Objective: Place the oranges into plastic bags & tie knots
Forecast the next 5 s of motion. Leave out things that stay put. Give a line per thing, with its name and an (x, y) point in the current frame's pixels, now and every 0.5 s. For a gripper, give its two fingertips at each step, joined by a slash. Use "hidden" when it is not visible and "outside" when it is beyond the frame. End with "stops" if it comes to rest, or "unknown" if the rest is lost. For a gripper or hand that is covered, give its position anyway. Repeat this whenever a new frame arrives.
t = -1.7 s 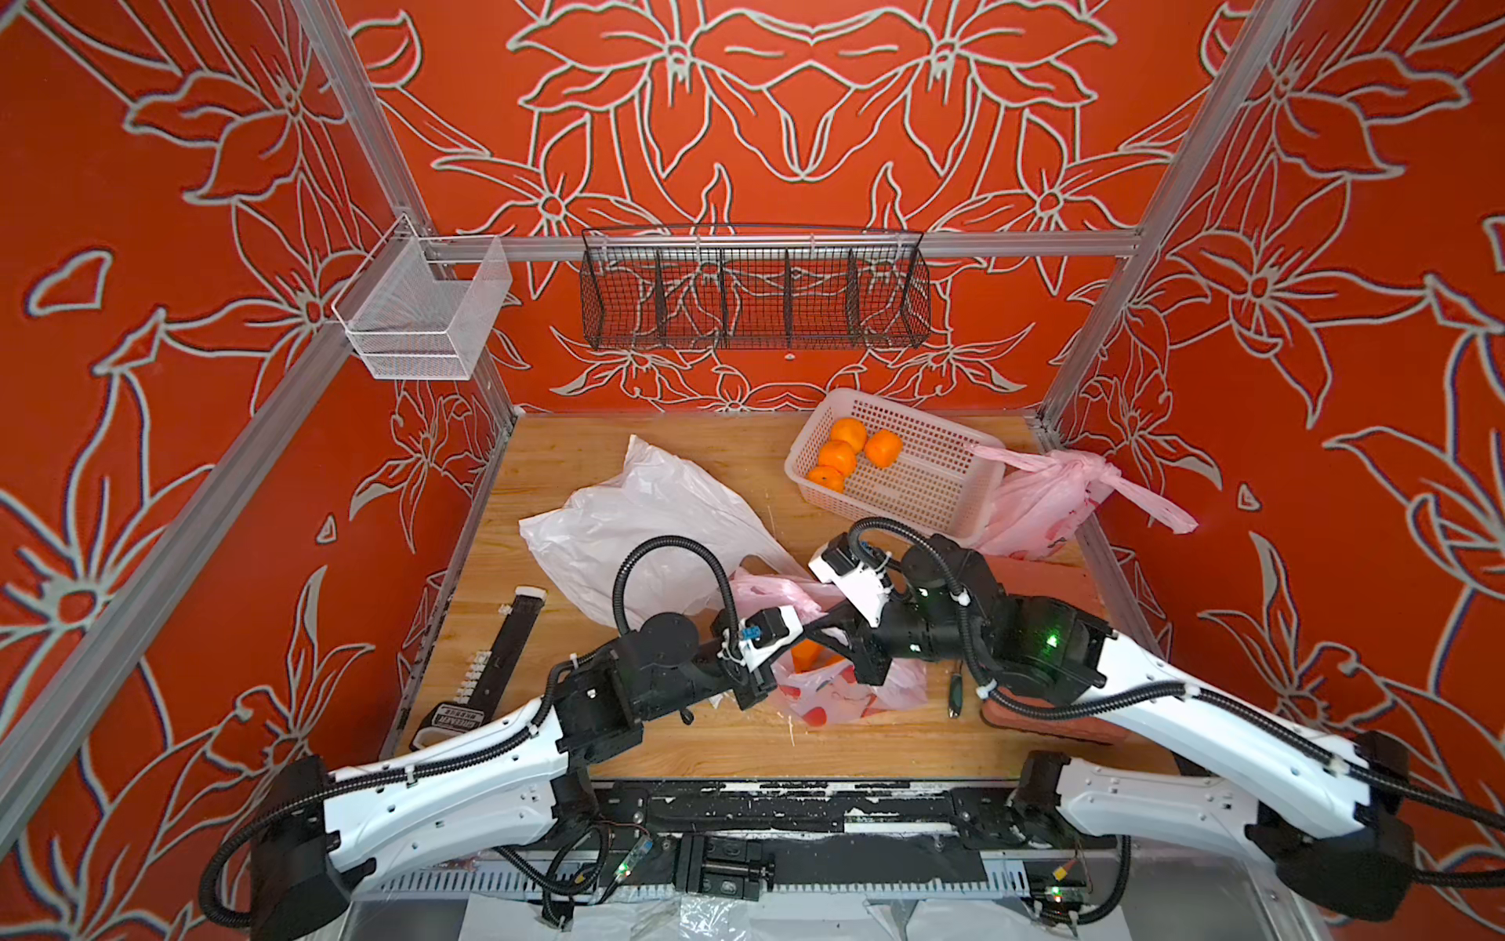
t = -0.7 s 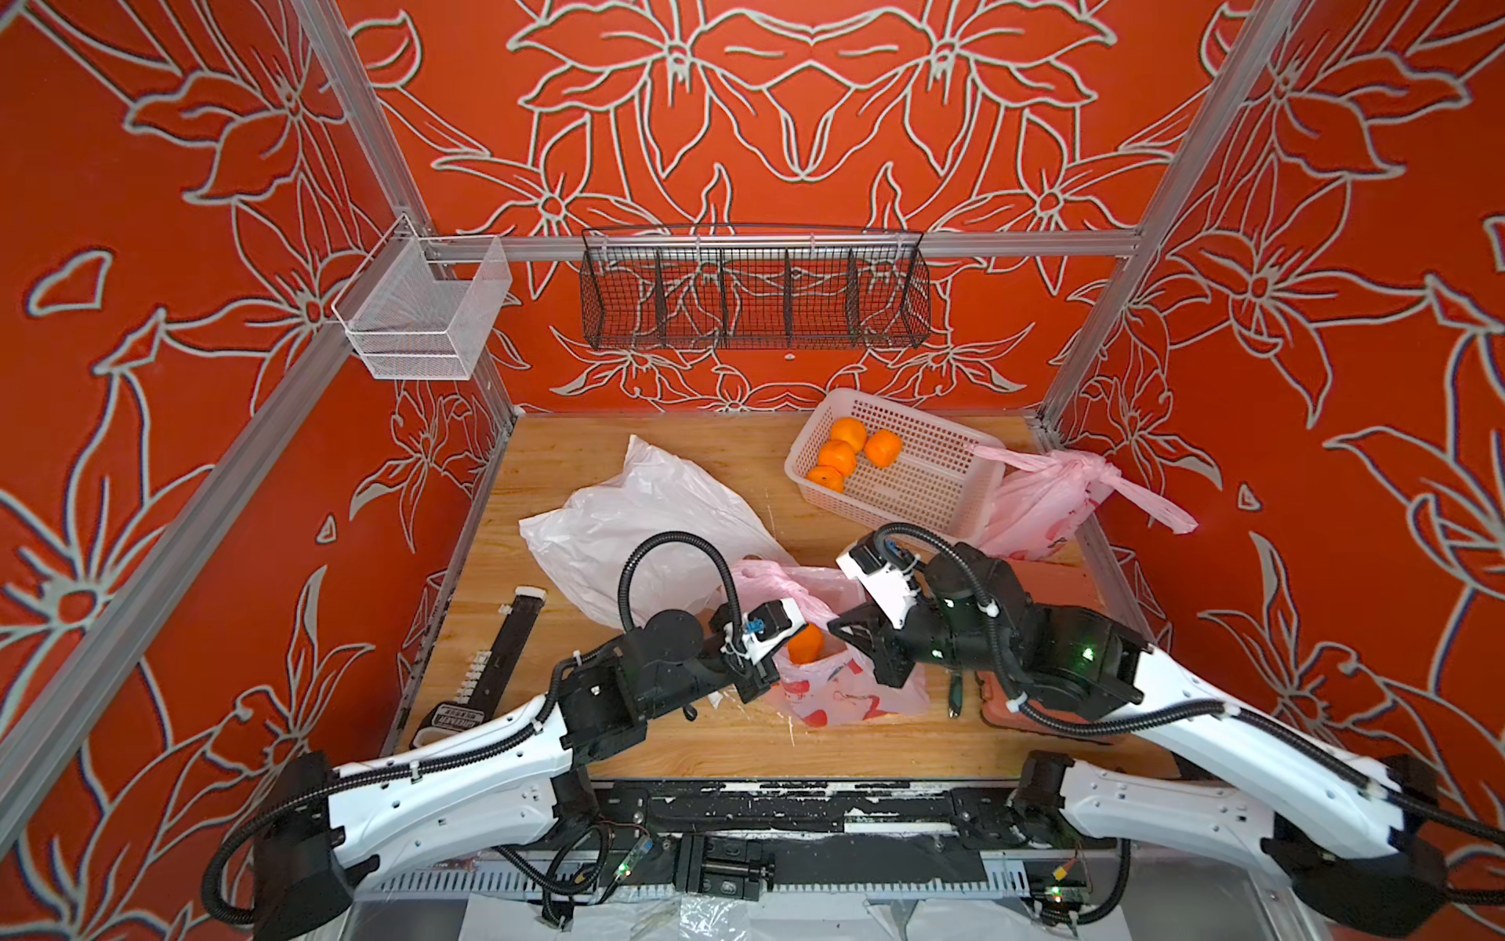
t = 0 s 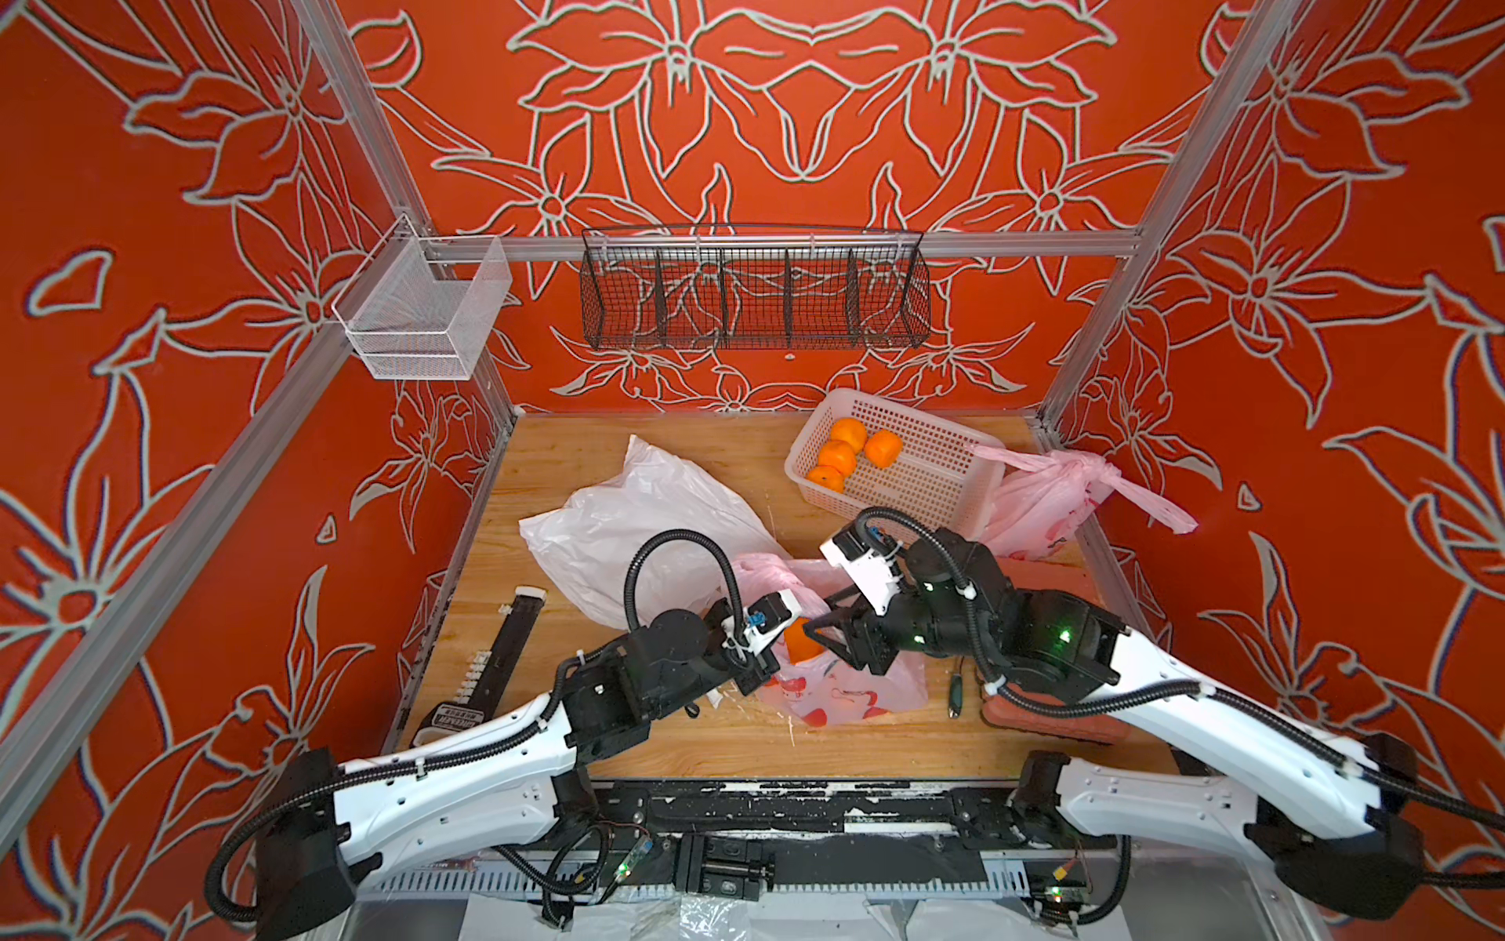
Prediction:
right gripper: (802, 628)/(825, 600) (810, 620)/(822, 607) (812, 612)/(819, 605) (803, 601)/(810, 594) (788, 590)/(799, 583) (821, 602)/(856, 576) (801, 600)/(822, 574) (781, 598)/(788, 572) (787, 585)/(795, 566) (794, 572)/(803, 561) (795, 581)/(821, 554)

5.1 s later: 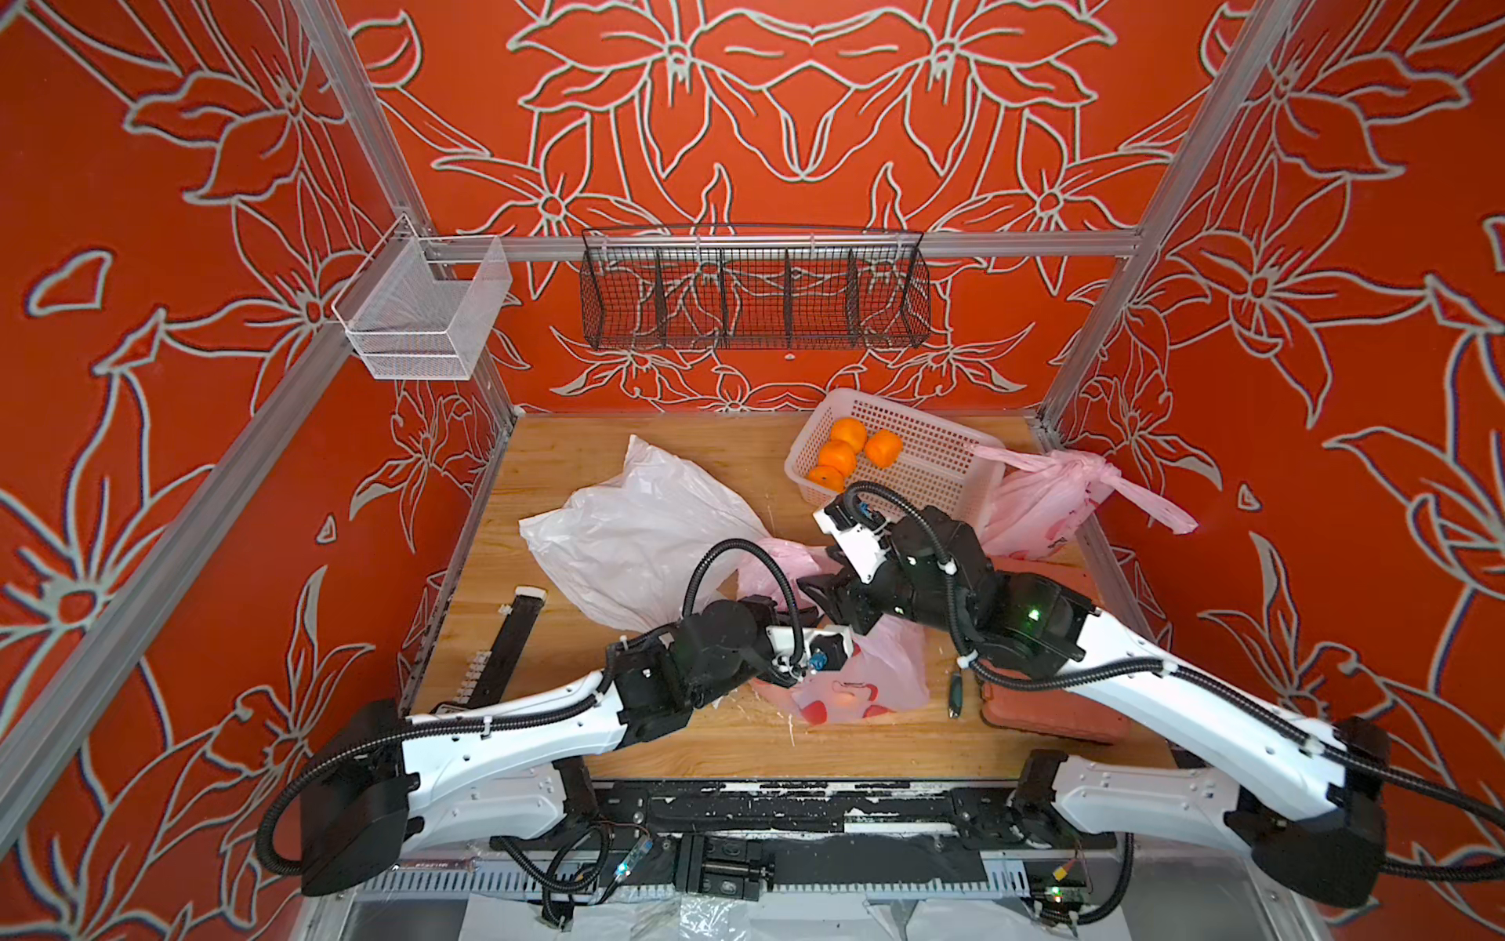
left gripper: (814, 621)/(807, 612) (814, 619)/(807, 609) (812, 617)/(805, 608) (811, 616)/(804, 607) (811, 616)/(804, 607) (807, 612)/(800, 603) (799, 619)/(792, 610) (795, 636)/(786, 627) (802, 640)/(780, 623) (772, 625)/(726, 600) (772, 582)/(746, 567)
right gripper: (795, 583)/(825, 553) (830, 612)/(865, 576) (833, 617)/(852, 598) (830, 616)/(839, 607) (828, 609)/(837, 600) (808, 588)/(818, 580) (789, 585)/(799, 576) (802, 588)/(832, 563) (810, 607)/(840, 579) (815, 615)/(849, 582) (818, 603)/(844, 579)

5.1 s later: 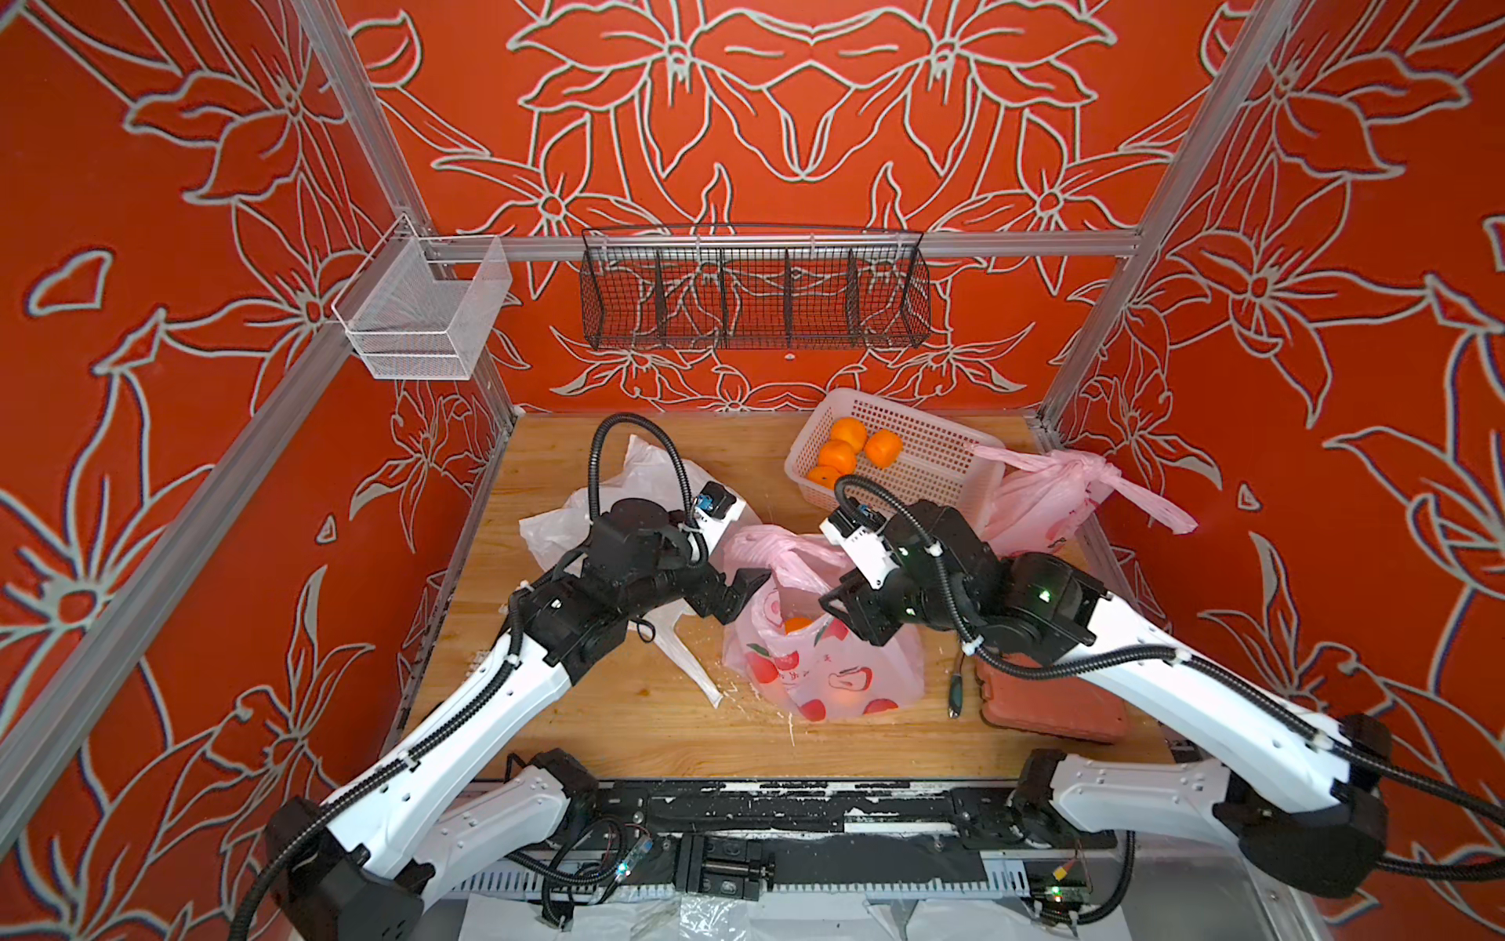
pink printed plastic bag of oranges: (823, 628) (821, 628) (821, 628) (818, 628) (818, 626) (818, 623) (818, 623) (816, 621) (811, 619) (795, 608) (784, 612)
left gripper: (774, 572)/(755, 560) (778, 555)/(771, 548) (774, 562)/(769, 555) (788, 579)/(750, 529) (790, 546)/(748, 501) (795, 543)/(755, 506) (800, 546)/(770, 519) (802, 541)/(797, 534) stops
right gripper: (818, 600)/(842, 579) (839, 586)/(849, 576) (847, 576)/(856, 567) (832, 581)/(842, 574) (816, 576)/(825, 569) (811, 569)/(821, 562) (808, 568)/(818, 561) (806, 570)/(818, 560) (807, 569)/(835, 542) (822, 517)/(845, 514) (793, 503)/(813, 505)

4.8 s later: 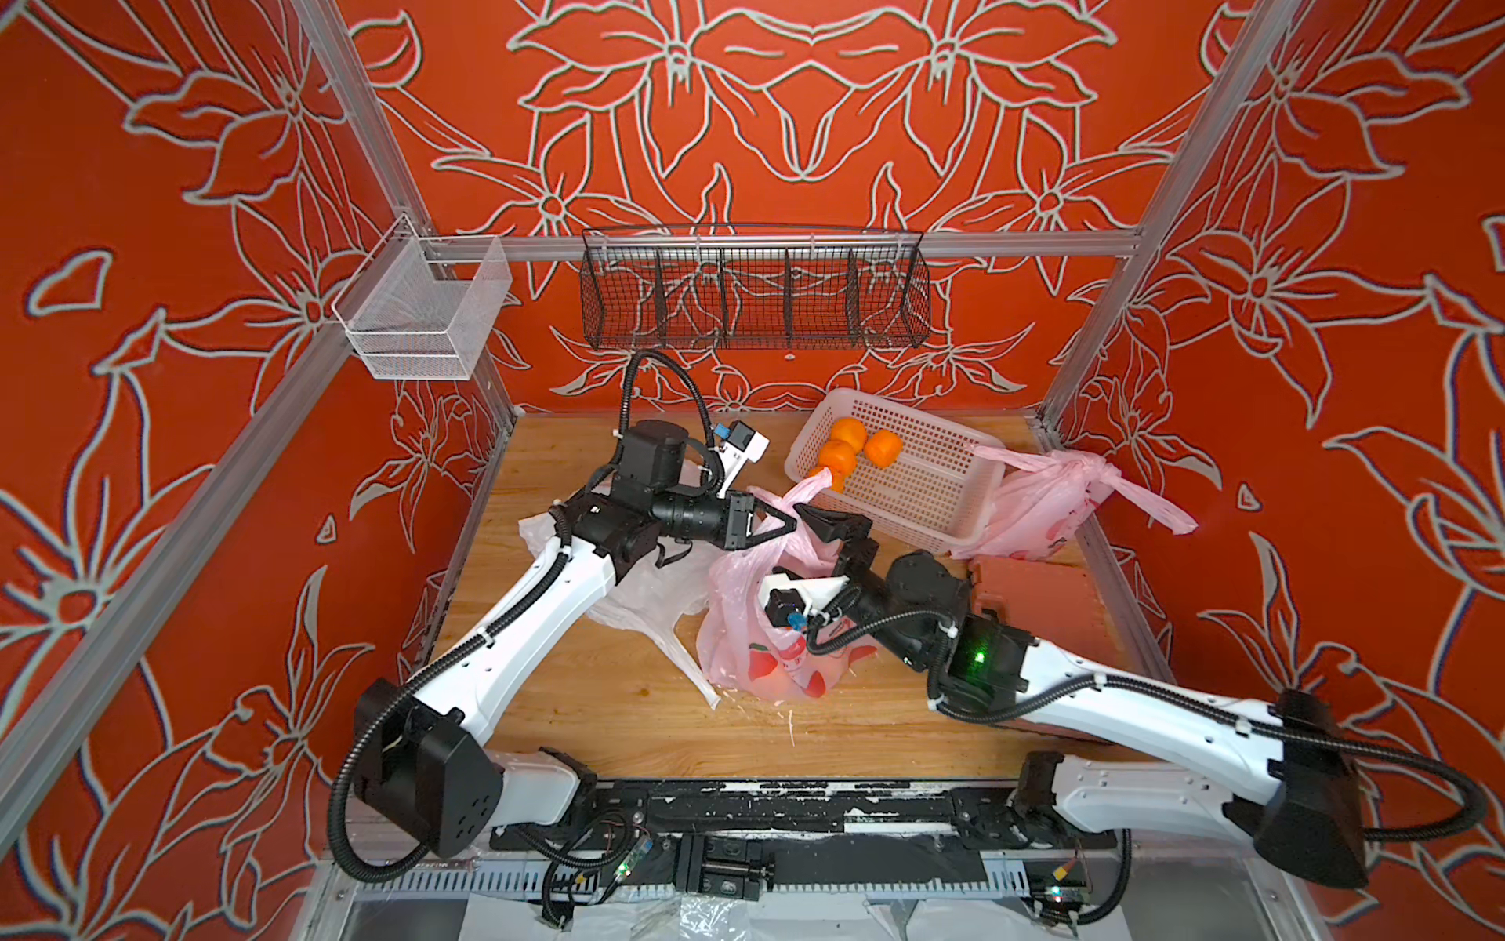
pink printed plastic bag of oranges: (785, 612) (782, 612) (781, 613) (782, 614) (786, 615) (798, 622) (809, 629) (812, 632) stops
left gripper: (797, 527)/(795, 520) (794, 538)/(789, 529) (790, 546)/(784, 535) (782, 560)/(776, 542) (765, 626)/(753, 592) (792, 655)/(770, 630) (811, 639)/(786, 625) (806, 626)/(785, 615) stops
right gripper: (795, 506)/(816, 508) (791, 498)/(809, 501) (785, 514)/(801, 515) (783, 533)/(796, 533) (794, 542)/(804, 540) (801, 566)/(812, 553) (800, 584)/(812, 570) (799, 593)/(811, 581) (798, 600)/(810, 588) (807, 607)/(818, 596) (821, 614)/(831, 601)

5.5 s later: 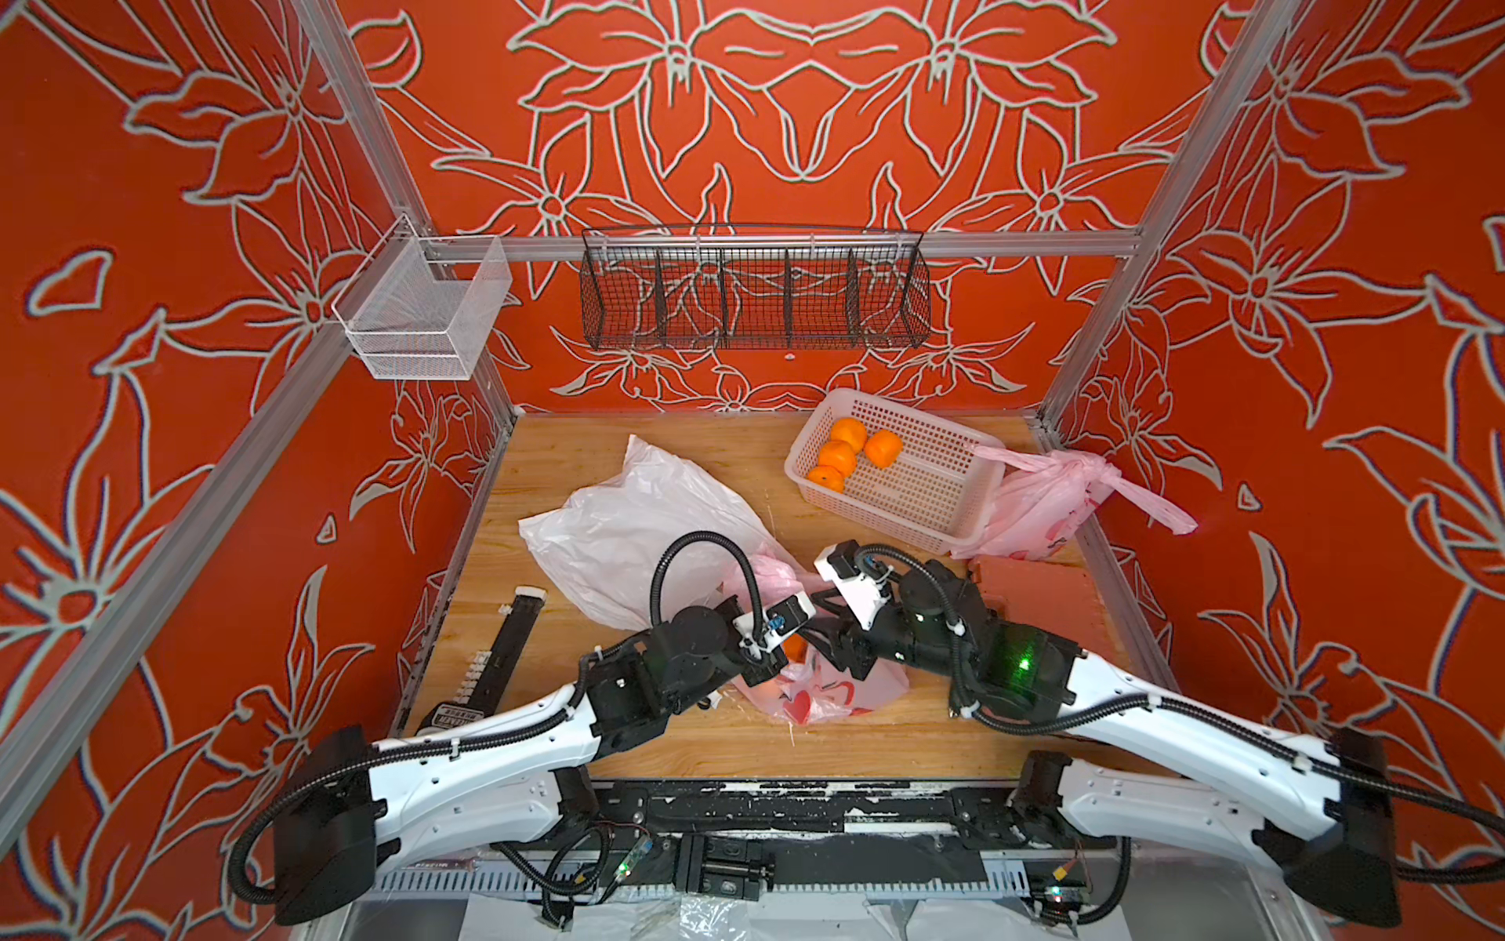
pink printed plastic bag of oranges: (814, 642) (823, 642) (823, 642) (823, 645) (823, 641) (823, 637) (809, 634) (813, 595) (827, 602) (836, 613) (802, 548)
left gripper: (797, 626)/(788, 616) (795, 623)/(788, 614) (795, 623)/(788, 614) (795, 623)/(788, 614) (788, 632)/(781, 622) (782, 640)/(775, 630) (758, 640)/(751, 630) (718, 624)/(709, 617) (720, 594)/(683, 583) (712, 575)/(673, 555) (685, 581)/(673, 550)
right gripper: (799, 628)/(814, 598) (854, 614)/(891, 581) (771, 560)/(785, 539) (738, 553)/(755, 522) (766, 537)/(777, 512) (793, 520)/(800, 502) (837, 504)/(843, 492) (891, 488)/(896, 476) (870, 510)/(878, 494) (840, 553)/(846, 533) (807, 534)/(806, 511)

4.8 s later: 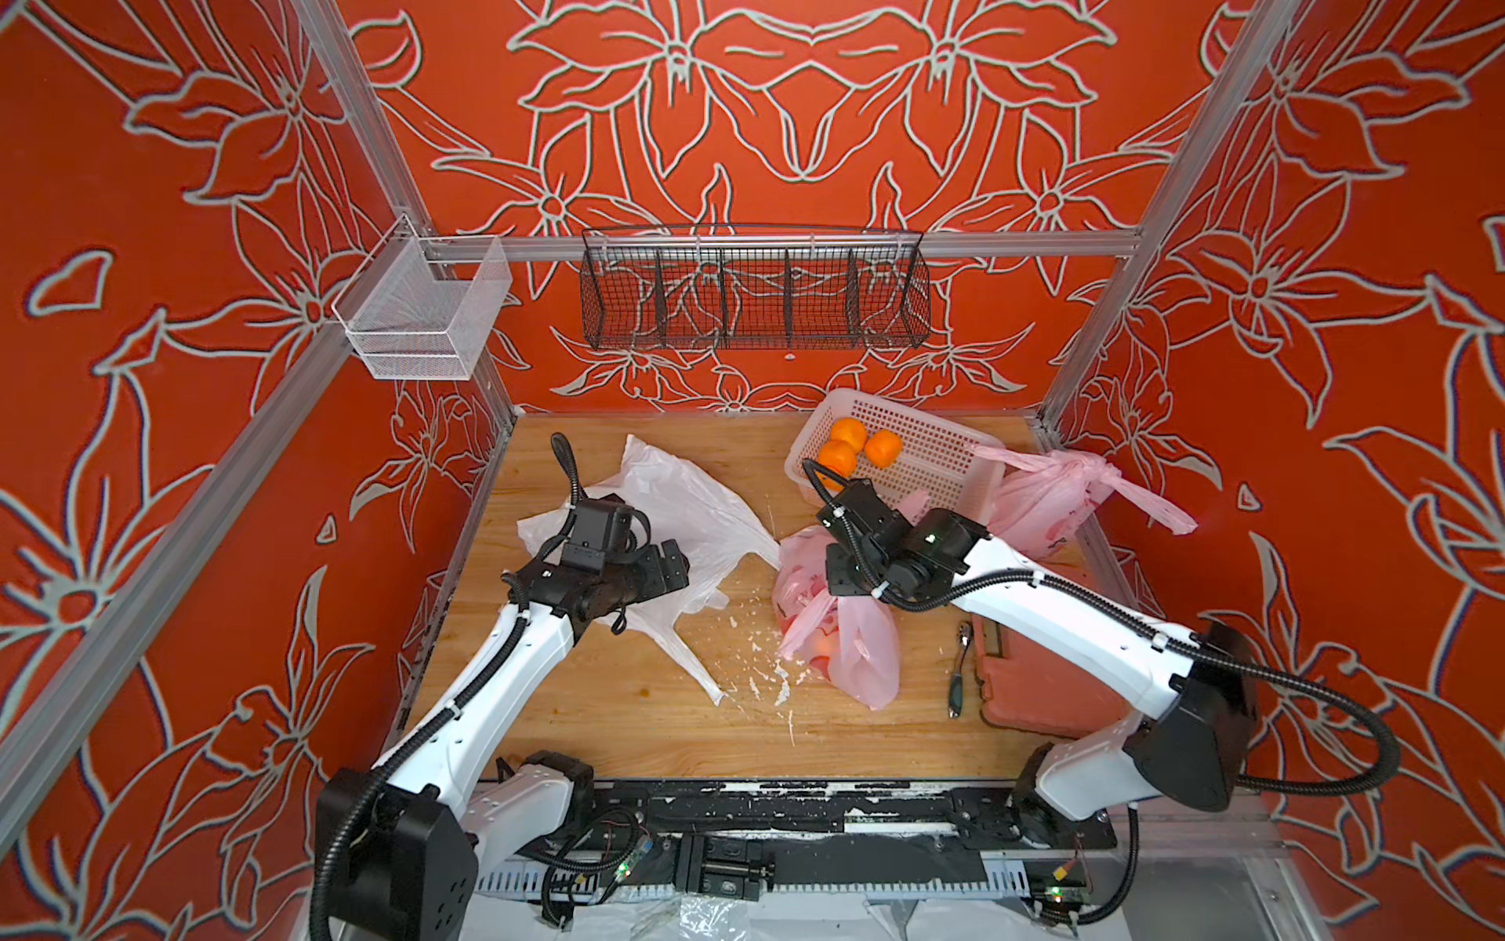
pink printed plastic bag of oranges: (837, 612) (750, 452) stops
white plastic bag: (651, 546) (651, 546) (651, 546) (651, 546) (652, 547) (662, 552) (701, 550) (740, 549) (808, 565) (793, 552) (759, 553)
left gripper: (689, 576)/(677, 548) (680, 588)/(668, 553) (705, 597)/(691, 565) (722, 607)/(683, 600) (709, 599)/(663, 590) (708, 588)/(677, 583) (722, 550)/(702, 543) (736, 513)/(726, 504) (846, 519)/(837, 508) (741, 532)/(735, 518) (706, 534)/(702, 523)
right gripper: (830, 588)/(828, 567) (771, 452)/(774, 428) (778, 480)/(775, 441) (875, 570)/(862, 529) (895, 596)/(879, 558) (902, 605)/(890, 567) (923, 598)/(917, 554) (944, 590)/(944, 541) (989, 588)/(991, 535) (952, 562)/(959, 521) (873, 507)/(885, 475)

